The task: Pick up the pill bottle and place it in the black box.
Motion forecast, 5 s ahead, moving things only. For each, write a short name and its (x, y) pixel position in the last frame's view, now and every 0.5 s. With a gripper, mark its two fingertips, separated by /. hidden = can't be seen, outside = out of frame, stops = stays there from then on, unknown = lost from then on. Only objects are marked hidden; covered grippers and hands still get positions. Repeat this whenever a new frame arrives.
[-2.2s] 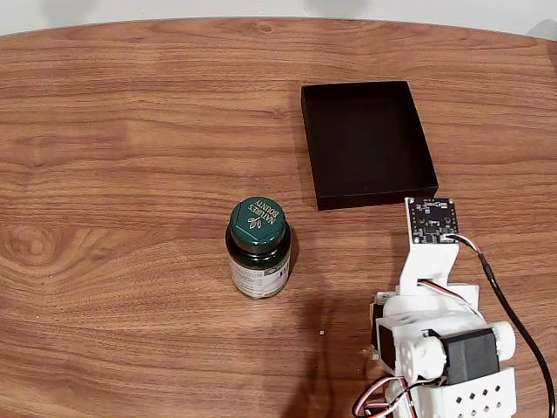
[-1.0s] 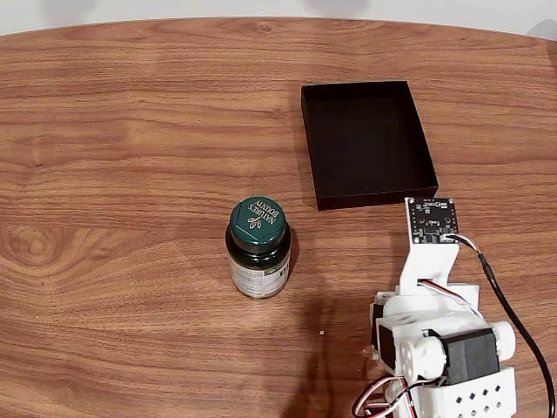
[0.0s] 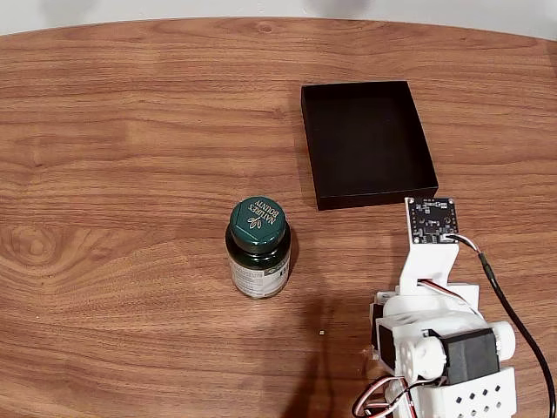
gripper: (406, 207)/(406, 210) (406, 207)/(406, 210) (406, 207)/(406, 210) (399, 207)/(400, 220) (411, 209)/(406, 234) (382, 213)/(381, 239) (309, 233)/(317, 257) (276, 214)/(291, 257) (296, 157)/(298, 206) (304, 149)/(302, 199) (274, 158)/(273, 204)

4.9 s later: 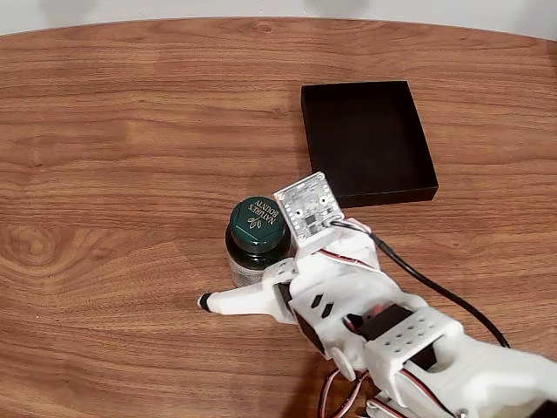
green pill bottle: (259, 248) (259, 248) (248, 228) (259, 205) (286, 180) (325, 149) (345, 125) (365, 100) (371, 96) (370, 98) (365, 97)
gripper: (277, 157)/(277, 203) (268, 160)/(265, 200) (259, 152)/(255, 183) (253, 144)/(250, 166) (310, 110)/(301, 131) (379, 78)/(368, 98) (422, 40)/(412, 60) (418, 30)/(407, 50) (407, 46)/(397, 64) (410, 47)/(399, 64) (411, 47)/(396, 68)

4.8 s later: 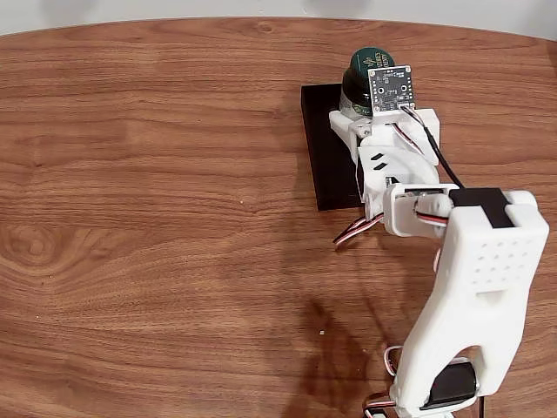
gripper: (410, 46)/(398, 62) (414, 58)/(391, 88) (441, 37)/(412, 71) (487, 44)/(451, 77) (497, 75)/(461, 115) (493, 104)/(458, 145) (488, 133)/(467, 181) (471, 179)/(467, 206) (464, 200)/(463, 202) (463, 206)/(463, 206) (459, 206)/(459, 206)

